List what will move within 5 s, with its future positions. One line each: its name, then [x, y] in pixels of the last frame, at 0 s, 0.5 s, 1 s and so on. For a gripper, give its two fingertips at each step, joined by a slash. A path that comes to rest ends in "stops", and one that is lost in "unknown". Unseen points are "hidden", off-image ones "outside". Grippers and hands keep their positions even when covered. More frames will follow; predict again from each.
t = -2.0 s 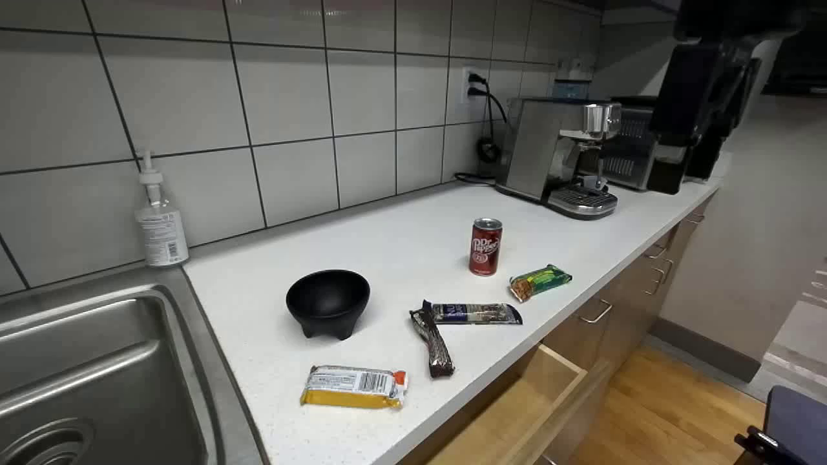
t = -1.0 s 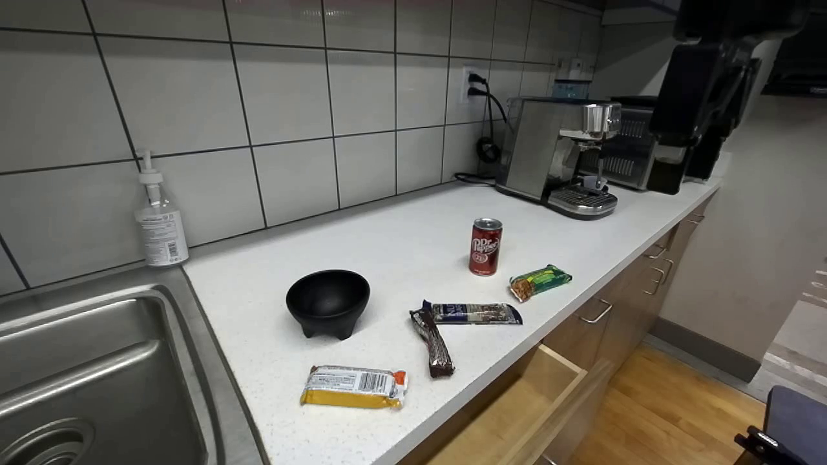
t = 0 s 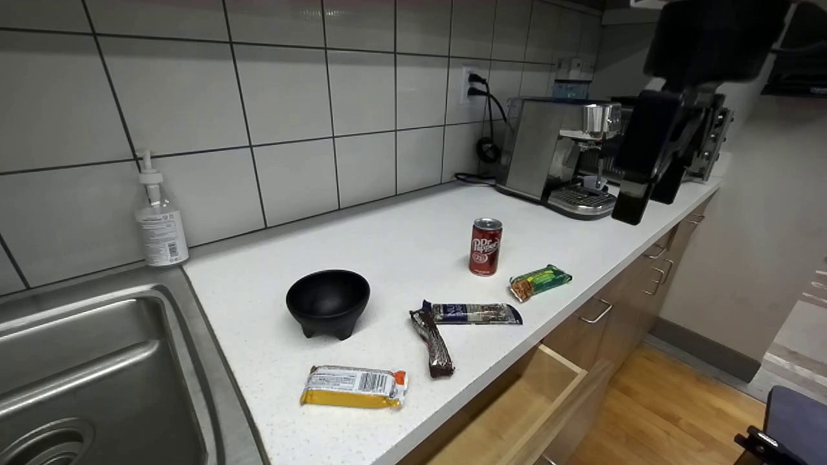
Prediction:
gripper: [654, 200]/[627, 220] [620, 246]/[593, 277] [595, 292]/[568, 330] [586, 329]/[558, 370] [575, 356]/[548, 399] [563, 365]/[538, 410] [553, 373]/[527, 415] [546, 387]/[518, 431] [544, 394]/[515, 437] [544, 400]/[512, 439] [548, 411]/[511, 447]

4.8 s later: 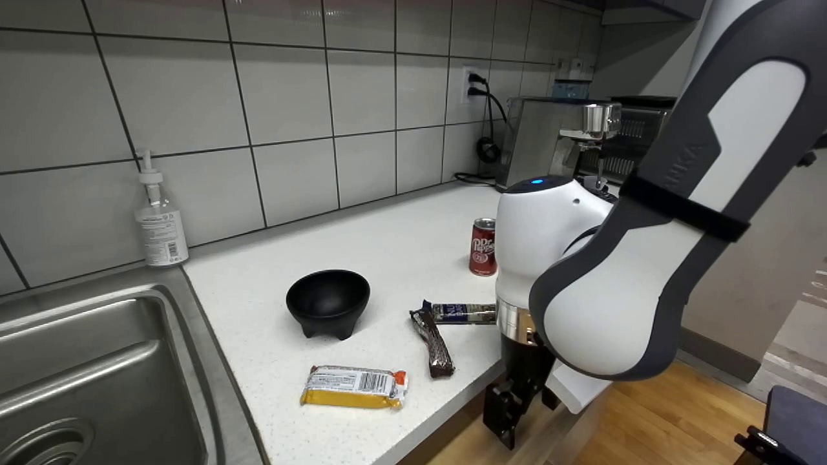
wooden drawer: [517, 420] [526, 423] [536, 426] [547, 430] [558, 433] stops
gripper: [546, 406]/[509, 443] [554, 419]/[518, 458] [573, 433]/outside [593, 444]/outside [613, 451]/outside [633, 454]/outside [625, 419]/[587, 460] [604, 360]/[564, 394] [572, 339]/[539, 380] [512, 349]/[481, 402] [451, 349]/[422, 412]

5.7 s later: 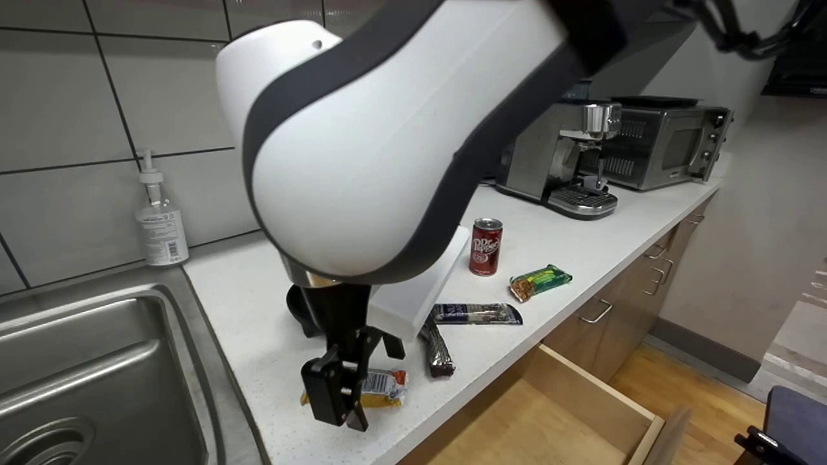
yellow and white snack bar: [354, 386] [354, 386] [354, 386] [354, 386] [355, 385] [358, 381] [371, 381] [409, 397] [465, 428] hidden hidden
gripper: [394, 356]/[363, 420] [369, 358]/[337, 421] [356, 358]/[322, 418] [355, 352]/[321, 409] [354, 357]/[328, 400] [347, 365]/[332, 390] [352, 359]/[337, 385] [391, 377]/[378, 406] [436, 404]/[428, 440] [494, 461]/outside outside

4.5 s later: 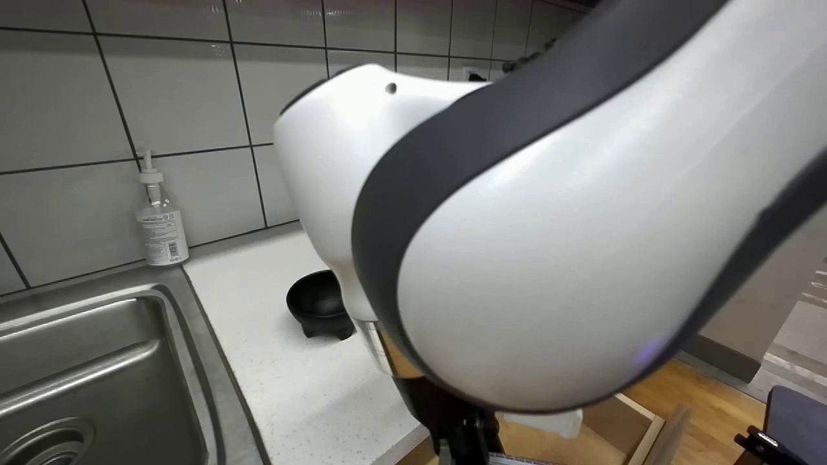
gripper: [491, 458]/outside outside outside outside outside outside [470, 441]/outside [479, 408]/outside [482, 370]/[417, 405] [483, 344]/[420, 366] [468, 337]/[410, 355]

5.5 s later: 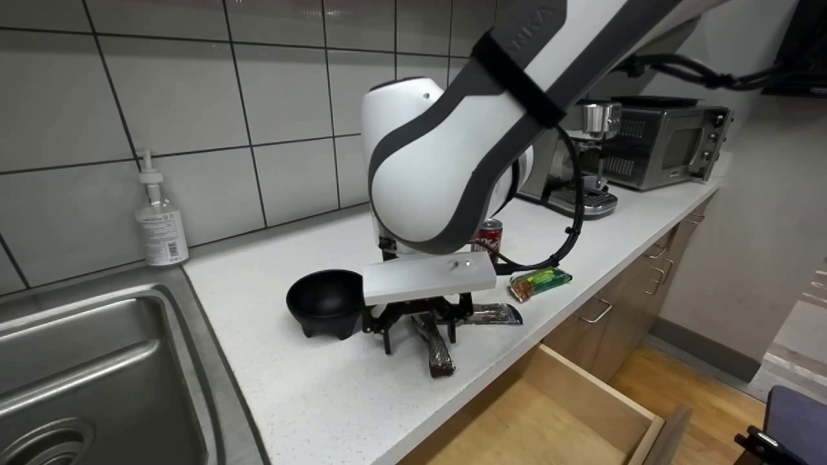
dark brown snack bar: [433, 341] [422, 342] [411, 343] [406, 352] [425, 376] [480, 411] [517, 433] hidden hidden hidden hidden
gripper: [449, 337]/[392, 349] [439, 334]/[382, 338] [423, 339]/[397, 341] [409, 345]/[399, 346] [423, 366]/[411, 368] [478, 395]/[467, 401] [506, 419]/[498, 428] [506, 457]/outside outside outside [518, 414]/outside

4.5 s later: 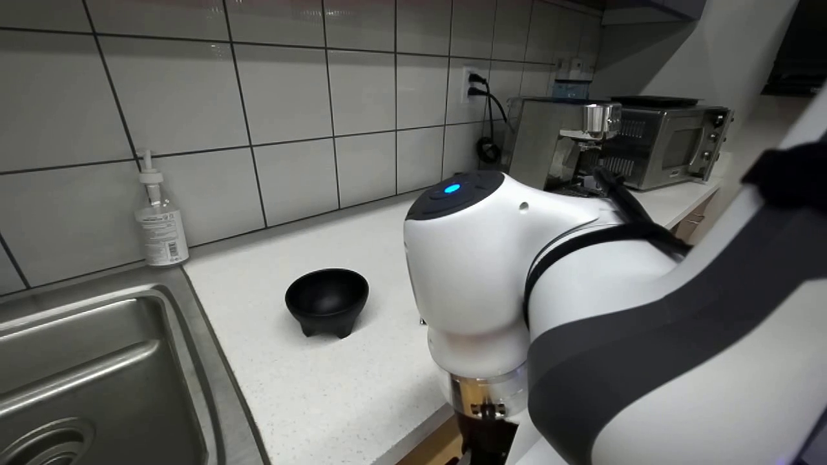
gripper: outside [517, 409]/[465, 459] [526, 347]/[471, 385] [518, 306]/[470, 341] [516, 295]/[490, 335] [514, 295]/[509, 333] [494, 302]/[499, 338] [472, 300]/[478, 334] [462, 295]/[468, 328] [458, 300]/[462, 329] [457, 310]/[459, 322]

